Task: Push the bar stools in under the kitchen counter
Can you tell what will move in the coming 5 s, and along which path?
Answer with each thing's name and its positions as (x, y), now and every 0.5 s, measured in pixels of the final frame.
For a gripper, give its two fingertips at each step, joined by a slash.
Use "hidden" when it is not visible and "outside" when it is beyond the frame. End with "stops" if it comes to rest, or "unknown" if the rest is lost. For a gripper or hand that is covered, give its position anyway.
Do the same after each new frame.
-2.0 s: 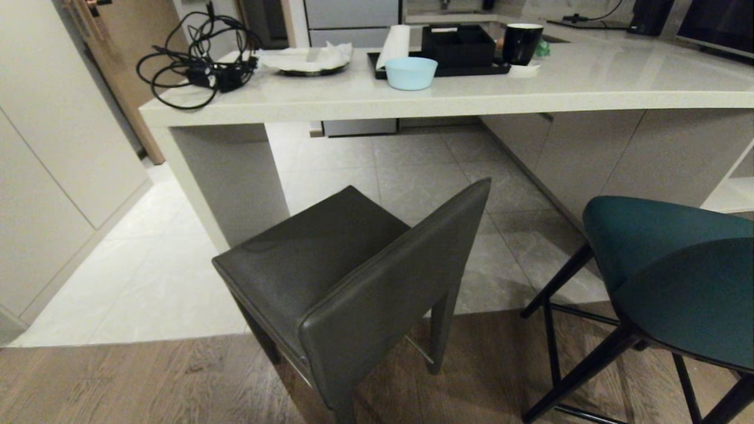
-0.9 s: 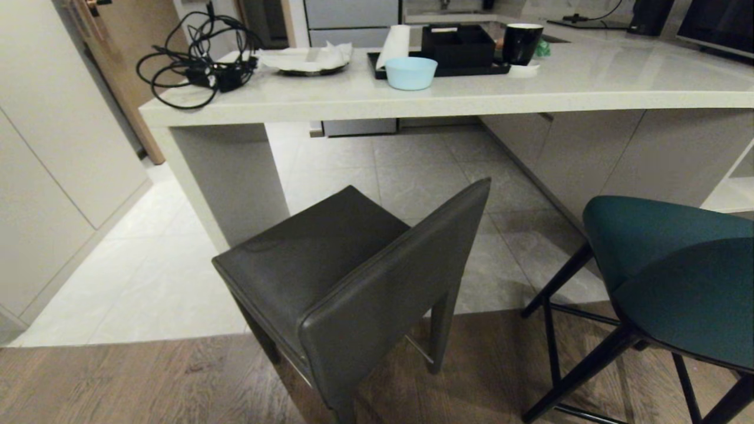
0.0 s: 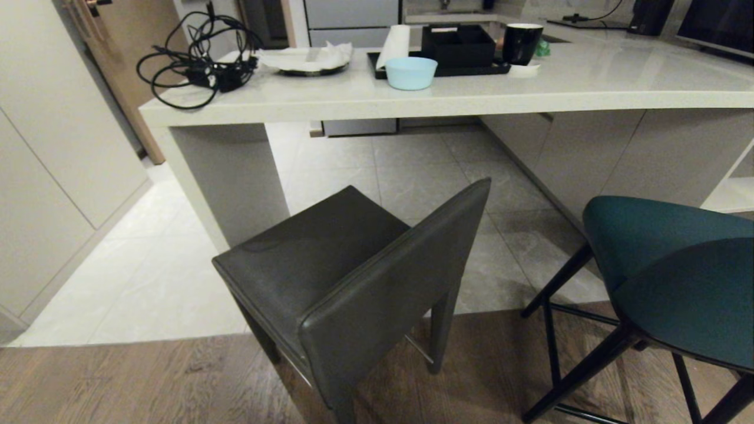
teal bar stool: (669, 304) (669, 304) (669, 304) (669, 304) (668, 305) (662, 313) (655, 322) (655, 322) (654, 320) (647, 312) (643, 307)

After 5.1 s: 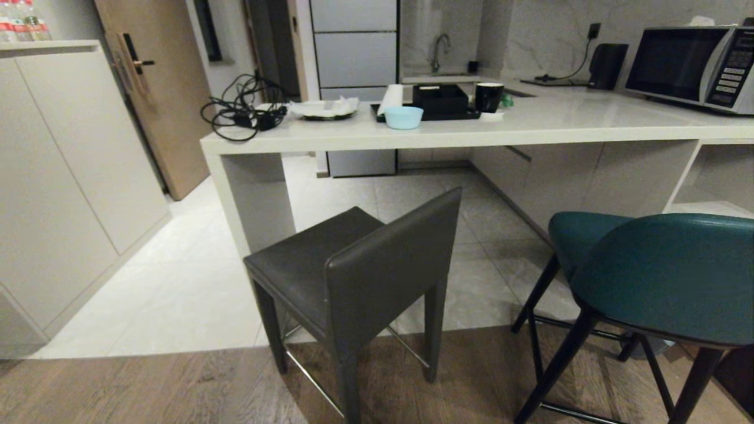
teal bar stool: (643, 306) (630, 309) (608, 312) (582, 312) (542, 313) (490, 314) (435, 315) (409, 314) (402, 313) stops

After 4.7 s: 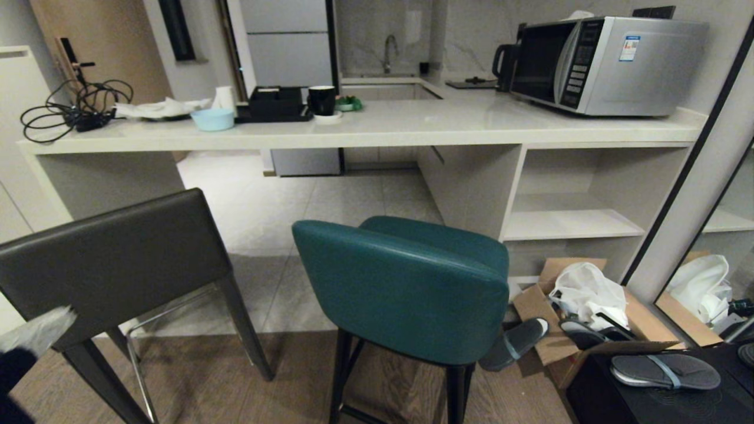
teal bar stool: (402, 313) (402, 313) (402, 313) (402, 311) (402, 303) (408, 295) (421, 291) stops
left gripper: (67, 309)/(74, 317) (160, 275)/(166, 282) (254, 241)/(258, 247) (300, 226)/(304, 231) (310, 226)/(313, 231) (323, 224)/(326, 230) (333, 217)/(337, 223) (312, 240)/(316, 246) (341, 289)/(345, 296) (355, 287)/(358, 293) (334, 256)/(338, 261)
right gripper: outside outside (535, 304)/(531, 311) (513, 300)/(510, 307) (497, 278)/(495, 285) (500, 258)/(498, 265) (504, 257)/(502, 263) (501, 267)/(499, 273) stops

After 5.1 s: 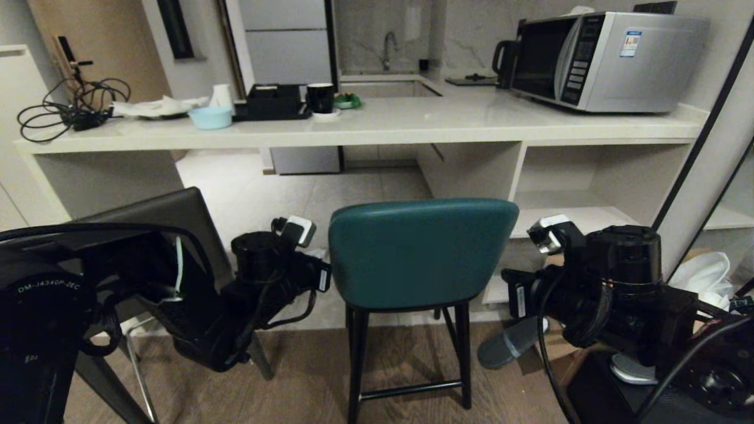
left gripper: (329, 249)/(332, 254) (333, 263)/(337, 269) (347, 250)/(351, 254) (367, 264)/(371, 268) (365, 265)/(371, 269) (356, 263)/(361, 266) (355, 262)/(360, 265) (354, 261)/(358, 265) (351, 263)/(356, 266) (352, 277)/(358, 280) (320, 289)/(326, 293)
right gripper: (505, 270)/(502, 276) (494, 264)/(492, 270) (483, 257)/(480, 262) (474, 257)/(470, 263) (472, 259)/(468, 265) (468, 258)/(464, 264) (468, 261)/(464, 267) (466, 263)/(462, 269) (464, 267)/(461, 273) (470, 265)/(466, 271) (503, 256)/(500, 261)

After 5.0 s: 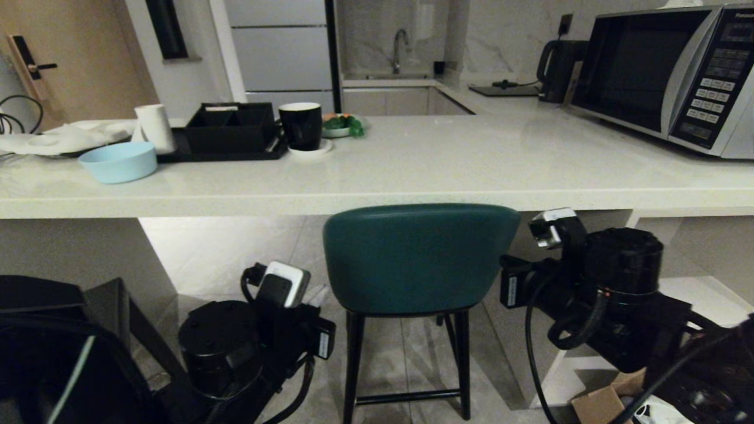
teal bar stool: (415, 289) (415, 289) (415, 289) (415, 289) (415, 289) (415, 289) (415, 289) (410, 267) (404, 244) (400, 226) (401, 215)
left gripper: (320, 289)/(326, 293) (169, 254)/(175, 261) (27, 250)/(33, 257) outside outside outside outside outside outside outside outside
right gripper: (503, 256)/(500, 261) (632, 247)/(628, 254) outside outside outside outside outside outside outside outside outside

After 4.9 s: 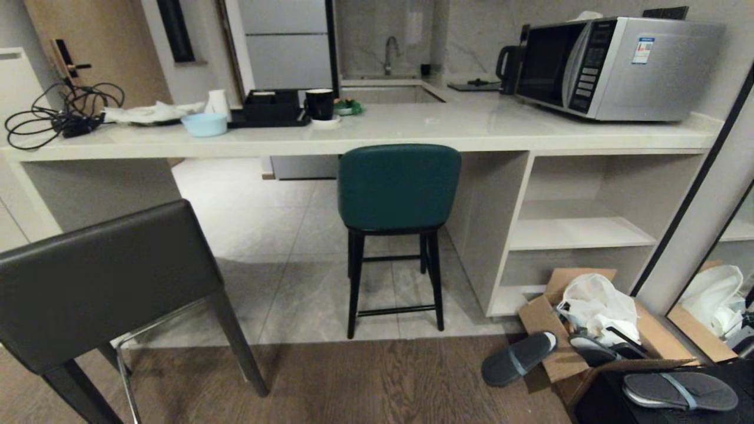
teal bar stool: (397, 216) (413, 215) (432, 214) (459, 213) (487, 213) (511, 212) (520, 210) (517, 206) (524, 205) (542, 205) (557, 205)

